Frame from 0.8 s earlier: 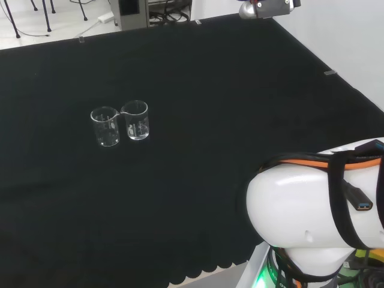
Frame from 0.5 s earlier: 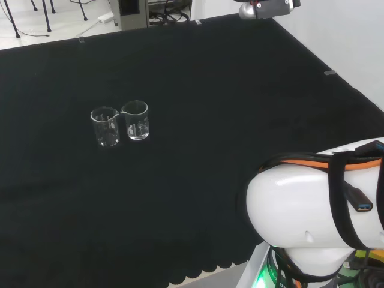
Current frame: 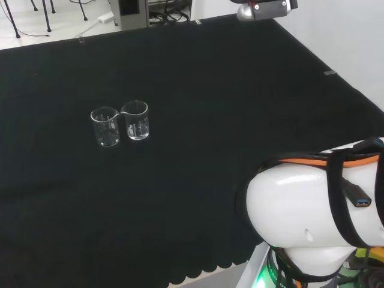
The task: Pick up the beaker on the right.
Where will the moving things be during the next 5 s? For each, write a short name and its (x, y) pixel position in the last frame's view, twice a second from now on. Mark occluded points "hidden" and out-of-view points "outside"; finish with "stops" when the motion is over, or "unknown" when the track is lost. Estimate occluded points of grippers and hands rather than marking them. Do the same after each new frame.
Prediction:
robot's hand: outside outside (192, 5) (177, 35) (170, 55) (165, 67) (163, 87) (156, 97) (150, 100) (144, 106) (140, 111)

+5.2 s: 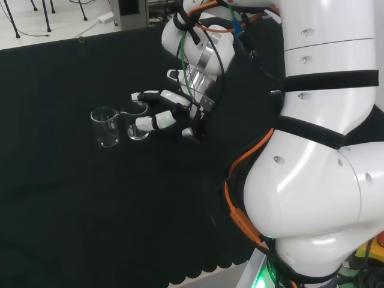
clear glass beaker with liquid: (136, 121) (136, 121) (136, 121) (136, 121) (136, 121) (136, 120) (137, 119) (138, 117) (140, 114) (145, 107) (147, 103)
robot's hand: (137, 111) (135, 109) (134, 110) (130, 111) (128, 112) (129, 113) (127, 113) (128, 116) (129, 109) (134, 104) (137, 101)

